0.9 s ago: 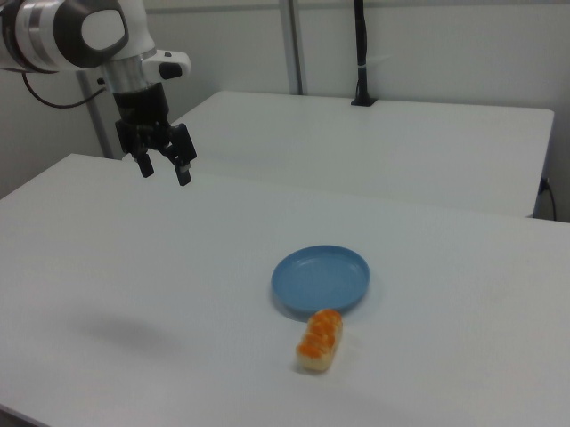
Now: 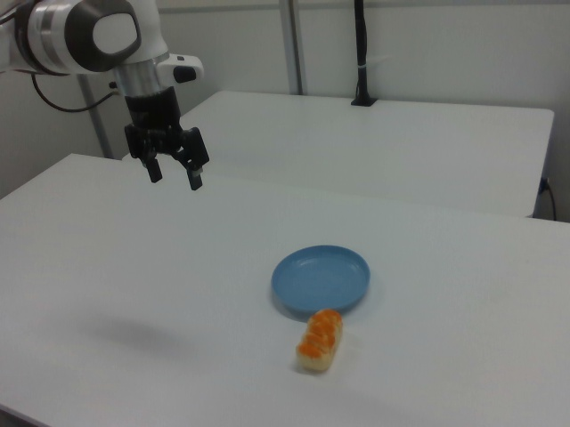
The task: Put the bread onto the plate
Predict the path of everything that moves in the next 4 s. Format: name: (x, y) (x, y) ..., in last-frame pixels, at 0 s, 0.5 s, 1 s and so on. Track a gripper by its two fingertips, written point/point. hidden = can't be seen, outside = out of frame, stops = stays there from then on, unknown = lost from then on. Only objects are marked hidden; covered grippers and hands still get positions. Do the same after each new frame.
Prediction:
orange-topped bread loaf: (320, 340) (320, 340) (320, 340) (320, 340) (320, 308) (320, 278) stops
black robot gripper: (157, 181)/(197, 189) (218, 238)/(265, 247) (262, 292)/(311, 302) (295, 344)/(340, 354) (299, 312)/(332, 321) (303, 281)/(325, 290) (302, 276)/(332, 284) (300, 272)/(340, 278) (256, 205)/(296, 212)

